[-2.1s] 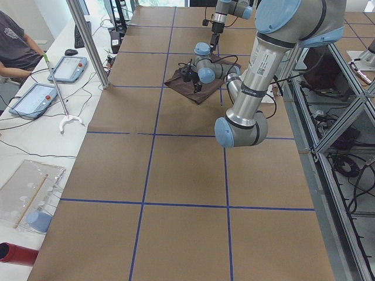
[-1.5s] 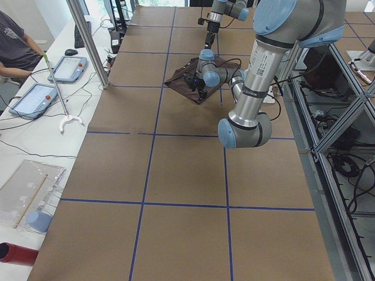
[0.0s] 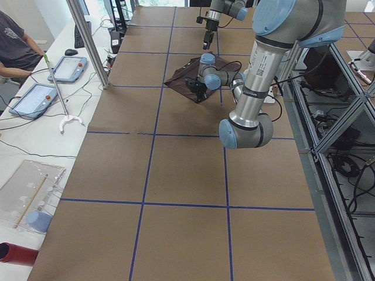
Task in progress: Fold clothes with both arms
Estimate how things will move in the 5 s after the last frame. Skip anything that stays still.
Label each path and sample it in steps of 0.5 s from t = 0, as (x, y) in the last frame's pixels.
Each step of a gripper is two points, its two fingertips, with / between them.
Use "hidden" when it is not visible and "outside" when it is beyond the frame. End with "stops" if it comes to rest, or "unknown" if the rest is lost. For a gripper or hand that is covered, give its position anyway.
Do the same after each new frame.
dark brown cloth: (200, 78) (192, 83) (184, 88) (179, 89) (174, 89) stops
robot's left gripper: (198, 102)/(198, 102) (184, 103)/(184, 103) (154, 106)/(154, 106) (138, 99)/(138, 98) (135, 100)/(134, 99) (134, 100)/(132, 93) (143, 97)/(141, 86) (154, 92)/(152, 80) stops
robot's right gripper: (205, 51)/(207, 50) (204, 51)/(207, 50) (204, 51)/(207, 50) (204, 51)/(207, 50) (204, 51)/(207, 50) (203, 54)/(206, 52) (201, 65)/(201, 60) (199, 75)/(199, 67) (202, 80)/(201, 71) stops

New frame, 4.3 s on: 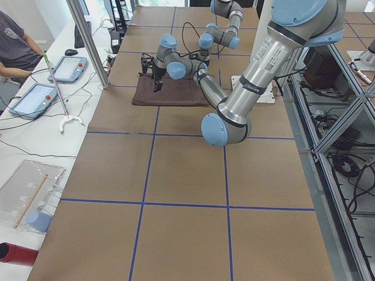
robot's right gripper: (203, 81)/(202, 72) (205, 80)/(203, 70) (205, 79)/(203, 70) (205, 79)/(203, 70) (203, 77)/(202, 67) (203, 72)/(201, 63) (202, 70)/(200, 61) (198, 76)/(196, 67) stops

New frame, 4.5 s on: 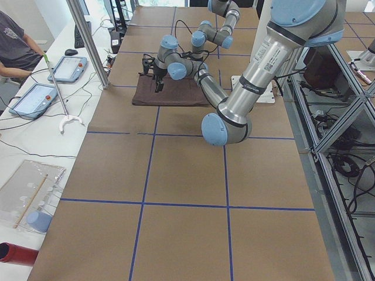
robot's left gripper: (156, 92)/(154, 81) (156, 92)/(154, 80) (156, 92)/(154, 80) (156, 92)/(154, 80) (156, 92)/(154, 80) (156, 92)/(154, 80) (156, 91)/(154, 79) (156, 91)/(154, 79) (162, 93)/(159, 81) (190, 100)/(185, 89) (205, 103)/(198, 92)
robot's right gripper: (198, 78)/(196, 68) (199, 78)/(197, 68) (199, 77)/(197, 68) (199, 77)/(197, 68) (199, 78)/(198, 68) (199, 77)/(198, 68) (198, 75)/(196, 65) (197, 66)/(196, 57) (194, 64)/(193, 55) (193, 61)/(193, 54) (192, 59)/(192, 53)

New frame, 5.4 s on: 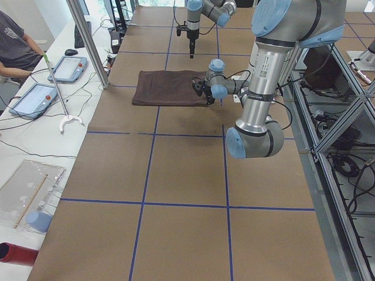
robot's left gripper: (207, 104)/(201, 94) (208, 106)/(201, 96) (208, 107)/(201, 97) (206, 104)/(203, 101) (206, 102)/(206, 102) (207, 99)/(207, 99) stops
robot's right gripper: (192, 59)/(192, 52) (192, 59)/(192, 52) (191, 58)/(192, 52) (191, 58)/(191, 51) (191, 58)/(192, 51) (198, 66)/(202, 60) (202, 75)/(208, 71) (201, 79)/(208, 74) stops

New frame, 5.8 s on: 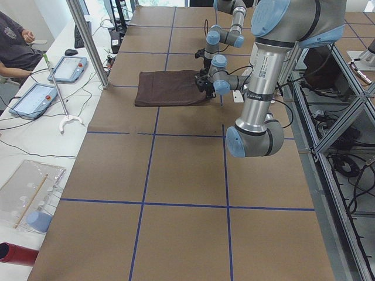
dark brown cloth: (173, 88) (173, 88) (173, 88) (177, 89) (184, 89) (185, 90) (182, 92) (179, 93) stops
robot's left gripper: (207, 98)/(207, 98) (207, 98)/(207, 98) (207, 98)/(207, 98) (207, 96)/(207, 96) (218, 89)/(218, 89) (226, 86)/(225, 86) (212, 85)/(211, 85) (194, 86)/(194, 86) (187, 90)/(187, 89) (170, 95)/(170, 94) (138, 110)/(134, 99)
robot's right gripper: (204, 81)/(210, 77) (204, 81)/(208, 78) (205, 80)/(205, 79) (204, 79)/(204, 79) (211, 73)/(211, 73) (215, 71)/(215, 71) (201, 66)/(201, 66) (187, 72)/(187, 71) (180, 75)/(180, 75) (166, 78)/(167, 78) (147, 72)/(153, 70)

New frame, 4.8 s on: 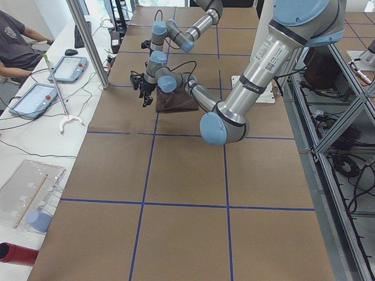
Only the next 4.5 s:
robot's left gripper: (145, 106)/(142, 99) (137, 109)/(134, 98) (139, 103)/(137, 91) (139, 102)/(137, 90) (139, 100)/(137, 88) (139, 99)/(137, 86) (119, 112)/(121, 98) (95, 148)/(107, 134) (119, 170)/(133, 154) (141, 205)/(153, 186)
robot's right gripper: (152, 75)/(155, 74) (145, 70)/(153, 66) (160, 74)/(165, 66) (172, 84)/(174, 74) (165, 81)/(167, 71) (150, 68)/(151, 58) (145, 42)/(146, 35) (156, 13)/(156, 7) (175, 6)/(174, 2) (184, 10)/(184, 6)

